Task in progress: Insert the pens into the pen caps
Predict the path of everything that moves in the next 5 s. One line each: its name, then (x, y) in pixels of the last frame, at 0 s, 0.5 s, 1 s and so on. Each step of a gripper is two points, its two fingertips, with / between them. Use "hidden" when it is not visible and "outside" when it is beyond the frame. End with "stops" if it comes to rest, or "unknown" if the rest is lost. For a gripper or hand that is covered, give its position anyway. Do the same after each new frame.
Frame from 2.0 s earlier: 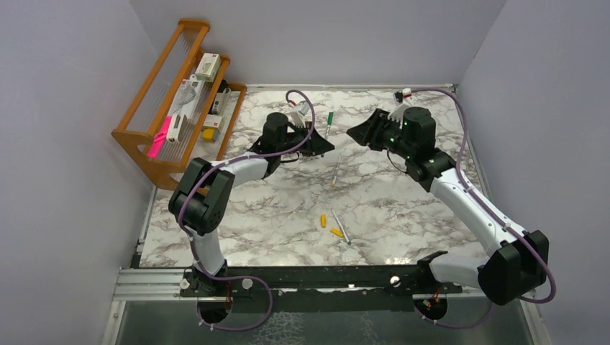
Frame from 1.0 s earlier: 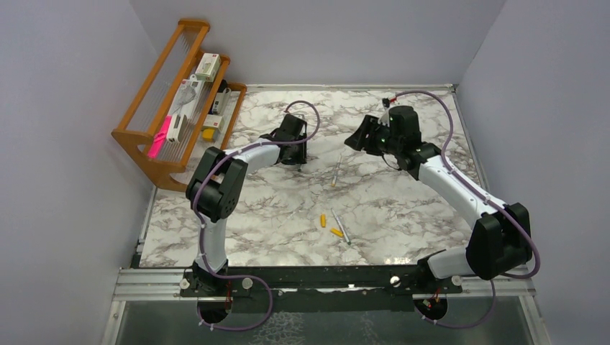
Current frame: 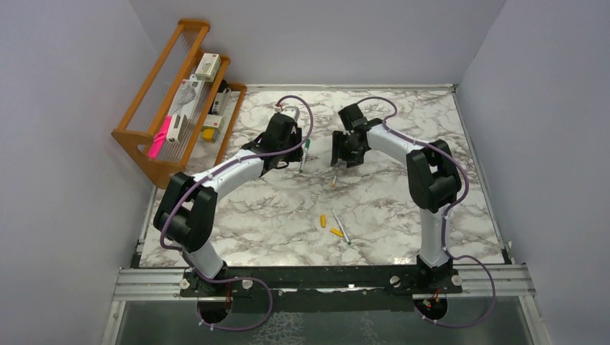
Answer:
white pen with orange end: (336, 169) (338, 170) (338, 172) (336, 156) (335, 138) (334, 132) (333, 132) (309, 132) (305, 136) stops
robot's left gripper: (294, 152)/(302, 153) (298, 152)/(306, 153) (308, 152)/(315, 153) (325, 150)/(334, 152) (336, 147)/(345, 150) (341, 145)/(344, 146) (343, 144)/(343, 144) (314, 135)/(315, 135) (311, 145)/(312, 145) stops
robot's right gripper: (332, 164)/(346, 166) (338, 168)/(340, 168) (338, 170)/(339, 170) (334, 148)/(335, 148) (335, 133)/(336, 134) (335, 131)/(336, 131) (335, 130)/(341, 132) (345, 145)/(354, 145) (329, 206)/(341, 203) (324, 212)/(328, 211) (319, 216)/(327, 215)

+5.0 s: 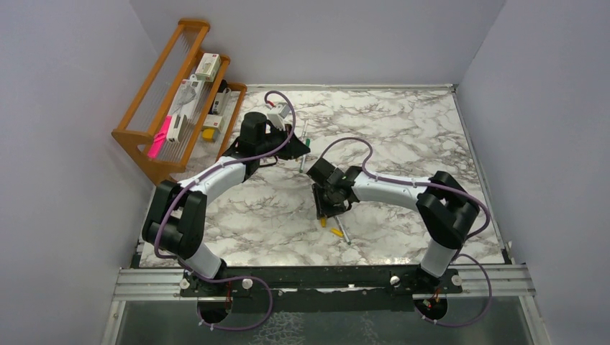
white pen with orange end: (303, 139) (309, 141) (317, 144) (324, 147) (332, 147) (335, 147) (335, 147) (336, 147) (336, 146) (336, 147) (339, 140)
yellow pen cap: (323, 220) (328, 197) (333, 171) (338, 145) (352, 123) (354, 117) (351, 118) (350, 119) (348, 123) (346, 129) (350, 122)
robot's left gripper: (309, 149)/(310, 149) (309, 149)/(310, 149) (314, 145)/(315, 146) (332, 154)/(332, 154) (338, 159)/(338, 160) (341, 161)/(341, 162) (343, 161)/(343, 161) (343, 161)/(343, 161) (343, 159)/(343, 159) (344, 157)/(344, 157) (348, 150)/(349, 150)
robot's right gripper: (319, 216)/(327, 215) (320, 217)/(322, 217) (327, 180)/(328, 180) (343, 138)/(344, 138) (356, 117)/(357, 117) (358, 113)/(359, 114) (353, 114)/(354, 114) (352, 115)/(353, 115) (351, 118)/(352, 118) (347, 125)/(348, 125) (350, 119)/(351, 119)

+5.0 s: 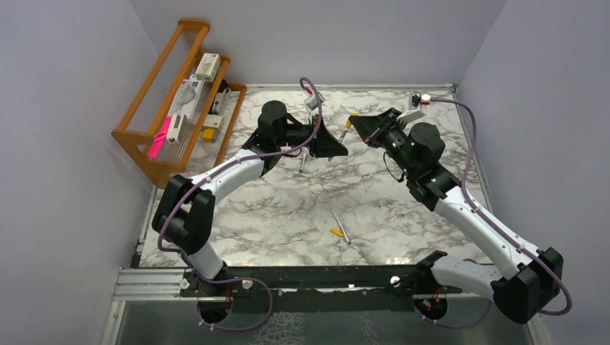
white pen with orange end: (339, 140) (339, 141) (332, 137) (310, 146) (306, 155) (308, 158) (309, 160) stops
white pen with dark end: (341, 227) (341, 227) (341, 227) (341, 227) (341, 227) (341, 227) (341, 227) (341, 227) (341, 227) (340, 228) (343, 214)
yellow pen cap: (350, 122) (351, 123) (340, 118) (317, 126) (311, 138) (314, 141) (314, 146) (315, 149) (315, 149) (315, 149) hidden
robot's left gripper: (348, 150)/(349, 150) (348, 152)/(348, 152) (339, 146)/(340, 146) (315, 152)/(316, 152) (309, 161)/(310, 161) (310, 164)/(312, 164) (309, 164)/(313, 165) (310, 144)/(314, 145) (310, 146)/(314, 146) (303, 149)/(316, 150) (308, 145)/(323, 146)
robot's right gripper: (350, 119)/(351, 119) (351, 122)/(351, 122) (342, 143)/(350, 147) (361, 159)/(370, 163) (357, 164)/(365, 168) (356, 163)/(364, 168) (356, 169)/(361, 172) (345, 201)/(355, 201) (331, 215)/(342, 213) (338, 218)/(339, 218) (342, 202)/(343, 202)

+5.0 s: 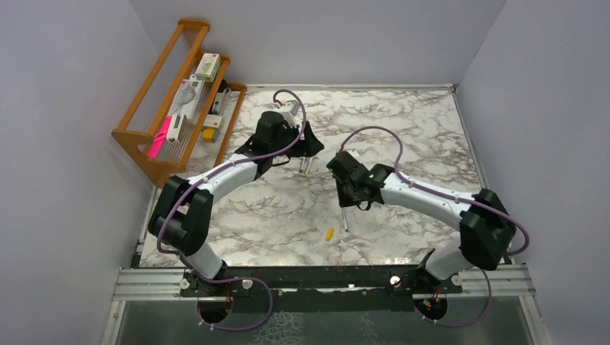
white pen with dark end: (343, 213) (352, 162) (354, 144) (345, 139) (344, 137) (335, 134) (314, 120) (310, 126) (308, 130) stops
robot's left gripper: (308, 146)/(323, 146) (330, 137)/(338, 140) (339, 135)/(340, 140) (346, 139)/(345, 145) (347, 144)/(347, 145) (338, 139)/(338, 139) (317, 126)/(318, 126) (310, 138)/(311, 138) stops
robot's right gripper: (342, 201)/(343, 201) (358, 149)/(359, 150) (360, 135)/(362, 135) (354, 129)/(355, 130) (350, 128)/(351, 128) (350, 133)/(355, 134) (331, 191)/(349, 191) (323, 221)/(339, 220) (325, 233)/(338, 231) (329, 234)/(333, 234) (332, 225)/(335, 225)

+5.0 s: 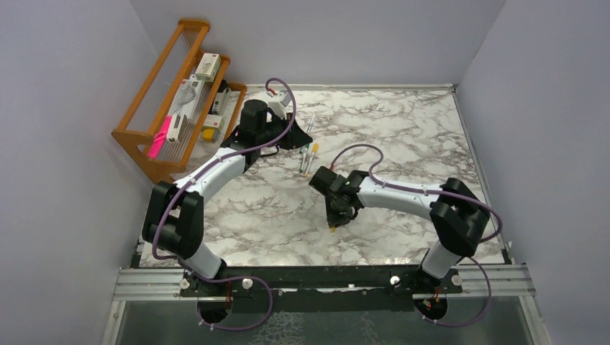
white pen with dark end: (308, 132) (322, 129) (336, 129) (349, 131) (350, 131) (350, 133) (350, 134) (349, 136) (348, 140) (348, 143) (352, 142)
yellow pen cap: (333, 226) (350, 157) (361, 118) (362, 108) (365, 106) (369, 105) (367, 108) (365, 112) (361, 118) stops
robot's left gripper: (311, 139)/(312, 139) (324, 135)/(325, 135) (343, 140)/(344, 140) (351, 139)/(351, 140) (351, 140)/(352, 141) (351, 143)/(352, 144) (351, 144)/(352, 144) (351, 145)/(351, 146) (350, 149)/(351, 150) (350, 150)/(351, 150) (358, 149)/(358, 149)
robot's right gripper: (332, 224)/(335, 224) (361, 144)/(363, 146) (366, 110)/(368, 112) (360, 107)/(362, 108) (365, 104)/(368, 105) (368, 104)/(371, 105) (366, 107)/(369, 108) (364, 110)/(366, 111) (361, 115)/(364, 116) (355, 125)/(358, 126) (362, 127)/(364, 128)

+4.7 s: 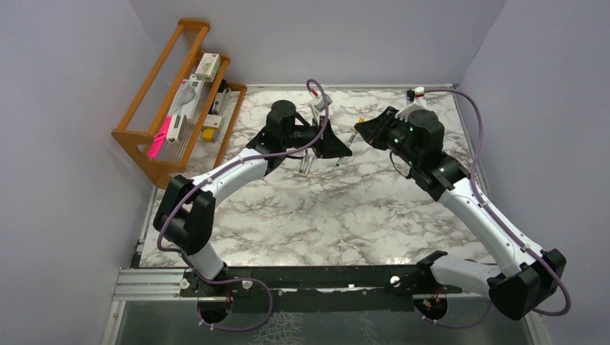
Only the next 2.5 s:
white pen with dark end: (349, 144) (354, 140) (343, 142) (321, 146) (319, 159) (319, 160)
yellow pen cap: (359, 124) (363, 120) (350, 123) (328, 130) (326, 146) (326, 147)
robot's left gripper: (351, 150)/(352, 150) (359, 150)/(360, 151) (343, 144)/(344, 144) (323, 155)/(324, 155) (316, 163)/(320, 164) (317, 145)/(322, 146)
robot's right gripper: (356, 126)/(359, 127) (362, 129)/(364, 130) (357, 146)/(365, 150) (362, 155)/(371, 159) (362, 159)/(370, 163) (366, 167)/(374, 171)

